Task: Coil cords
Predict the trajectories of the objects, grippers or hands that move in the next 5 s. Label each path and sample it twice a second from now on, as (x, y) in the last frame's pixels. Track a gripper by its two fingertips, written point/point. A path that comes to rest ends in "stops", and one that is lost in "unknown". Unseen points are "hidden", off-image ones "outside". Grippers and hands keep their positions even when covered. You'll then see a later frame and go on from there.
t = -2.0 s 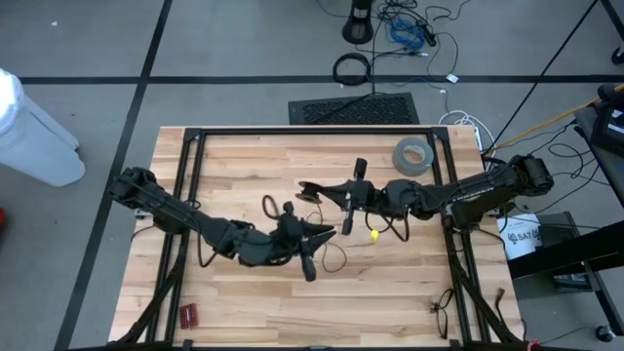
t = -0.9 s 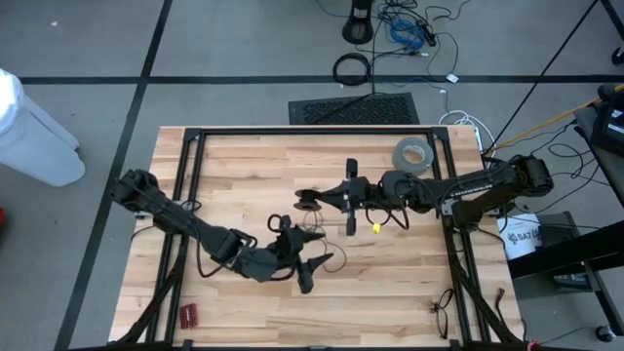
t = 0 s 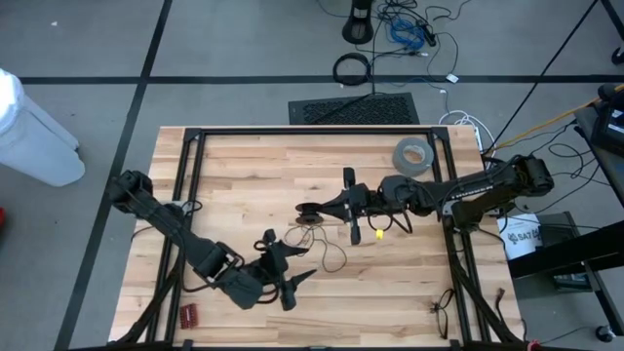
black wire spool: (309, 214) (309, 212) (307, 203) (305, 202) (305, 203) (305, 207) (306, 213) (309, 219) (317, 211) (322, 210) (322, 212)
robot's left gripper: (309, 249)/(316, 269) (305, 251)/(312, 269) (315, 226)/(315, 227) (336, 223)/(336, 223) (332, 221)/(337, 233) (322, 235)/(327, 249) (317, 235)/(323, 248) (299, 248)/(304, 262) (305, 244)/(310, 257) (296, 227)/(304, 241) (308, 216)/(312, 231)
robot's right gripper: (316, 208)/(316, 208) (316, 207)/(316, 207) (315, 197)/(315, 197) (313, 197)/(313, 197) (313, 197)/(313, 197) (313, 203)/(313, 203) (313, 207)/(313, 207) (316, 214)/(316, 214) (322, 208)/(322, 208) (328, 204)/(328, 204) (328, 206)/(328, 206)

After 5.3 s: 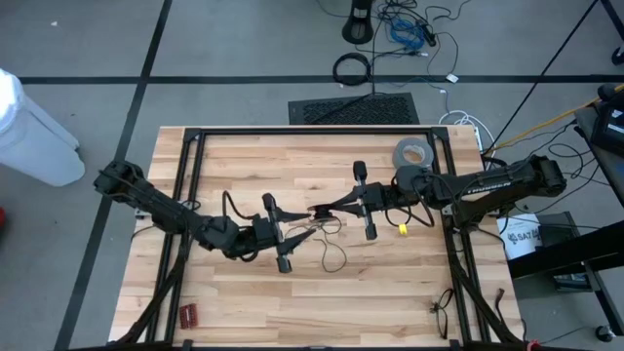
black wire spool: (323, 213) (323, 213) (324, 210) (315, 209) (311, 211) (313, 216) (315, 221) (316, 222) (314, 224) stops
robot's left gripper: (311, 216)/(315, 231) (314, 215)/(317, 229) (317, 217)/(317, 218) (309, 215)/(309, 215) (305, 223)/(305, 223) (307, 227)/(307, 227) (307, 227)/(307, 227) (308, 226)/(308, 226) (308, 225)/(308, 226) (307, 224)/(307, 230) (300, 217)/(301, 227)
robot's right gripper: (328, 206)/(328, 206) (328, 206)/(328, 206) (328, 205)/(328, 205) (335, 205)/(335, 201) (336, 206)/(336, 200) (328, 213)/(327, 202) (325, 219)/(323, 206) (323, 222)/(322, 215) (320, 221)/(320, 221) stops

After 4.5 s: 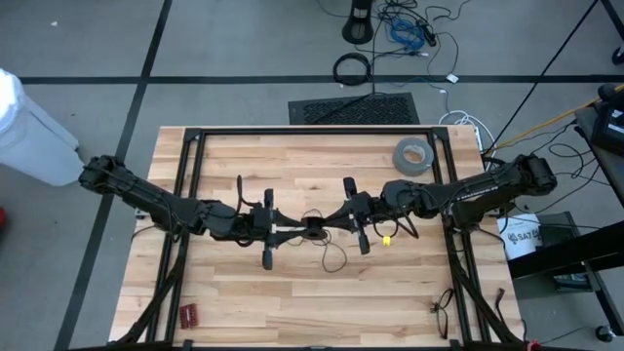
black wire spool: (313, 227) (317, 228) (320, 224) (326, 221) (331, 219) (332, 219) (334, 219) stops
robot's left gripper: (306, 223)/(307, 230) (299, 216)/(299, 226) (294, 227)/(295, 237) (312, 239)/(313, 249) (316, 232)/(317, 246) (330, 239)/(330, 253) (329, 227)/(331, 240) (328, 221)/(329, 234) (331, 221)/(332, 233) (332, 225)/(334, 237) (333, 228)/(333, 229)
robot's right gripper: (321, 225)/(321, 225) (324, 222)/(324, 222) (327, 217)/(327, 217) (331, 215)/(331, 215) (339, 213)/(339, 213) (339, 214)/(339, 214) (340, 213)/(340, 213) (345, 211)/(345, 211) stops

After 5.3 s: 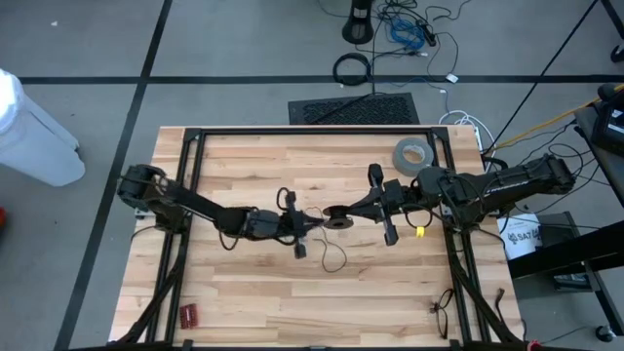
black wire spool: (337, 217) (334, 216) (329, 214) (323, 214) (317, 206) (311, 184) (316, 175) (316, 175) (316, 177) (323, 182) (330, 187)
thin dark red cord: (322, 238) (316, 237) (310, 236) (308, 232) (304, 226) (297, 217) (309, 215) (314, 217) stops
robot's left gripper: (324, 222)/(324, 222) (288, 206)/(288, 206) (278, 208)/(278, 209) (271, 198)/(271, 199) (279, 192)/(279, 192) (292, 168)/(292, 169) (321, 180)/(321, 180) (327, 196)/(327, 196) (325, 196)/(325, 196) (324, 202)/(328, 208) (319, 207)/(324, 219)
robot's right gripper: (345, 211)/(345, 211) (345, 211)/(345, 211) (336, 209)/(336, 209) (331, 212)/(331, 212) (322, 205)/(322, 205) (320, 184)/(320, 184) (325, 173)/(325, 173) (325, 173)/(325, 173) (324, 174)/(324, 174) (332, 179)/(332, 179) (340, 185)/(340, 185)

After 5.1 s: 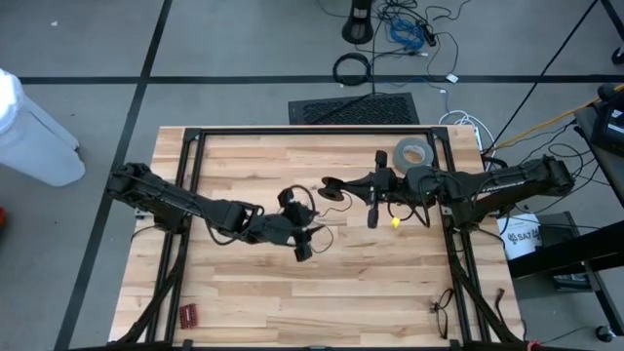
black wire spool: (331, 188) (332, 196) (333, 199) (334, 200) (334, 201) (334, 202) (334, 202) (333, 204) (330, 204) (327, 198) (327, 191)
thin dark red cord: (317, 219) (316, 221) (317, 222) (318, 223) (319, 223) (319, 223) (316, 222) (309, 215) (299, 210) (286, 213) (289, 213)
robot's left gripper: (320, 212)/(324, 225) (309, 221)/(314, 233) (308, 228)/(312, 241) (319, 220)/(321, 232) (321, 221)/(323, 234) (320, 218)/(322, 226) (315, 219)/(315, 220) (294, 190)/(294, 190) (288, 192)/(288, 192) (289, 193)/(289, 193) (289, 204)/(289, 204)
robot's right gripper: (340, 185)/(340, 185) (341, 191)/(341, 191) (343, 196)/(343, 196) (343, 196)/(343, 196) (343, 197)/(343, 197) (343, 197)/(343, 197) (343, 197)/(343, 197) (343, 200)/(343, 200) (339, 200)/(339, 200) (334, 192)/(334, 192) (335, 187)/(335, 187)

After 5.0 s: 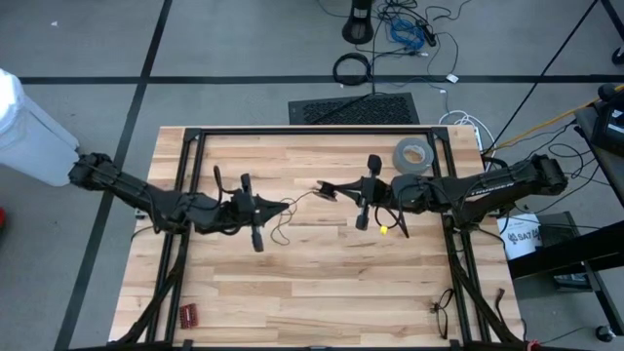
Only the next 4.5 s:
black wire spool: (327, 190) (325, 193) (320, 188) (318, 185) (320, 186) (326, 186) (333, 181) (338, 179) (342, 183) (342, 190)
thin dark red cord: (290, 214) (290, 214) (305, 219) (323, 223) stops
robot's left gripper: (289, 205)/(289, 205) (288, 195)/(288, 195) (312, 195)/(312, 195) (336, 206)/(336, 206) (337, 206)/(337, 206) (334, 209)/(335, 212) (338, 212)/(339, 215) (309, 202)/(309, 202) (323, 214)/(323, 215) (319, 195)/(319, 195)
robot's right gripper: (335, 187)/(335, 187) (333, 191)/(333, 191) (328, 185)/(328, 185) (326, 182)/(326, 182) (328, 184)/(328, 184) (334, 182)/(334, 182) (341, 178)/(341, 178) (351, 179)/(351, 179) (351, 178)/(351, 178) (351, 186)/(351, 186)

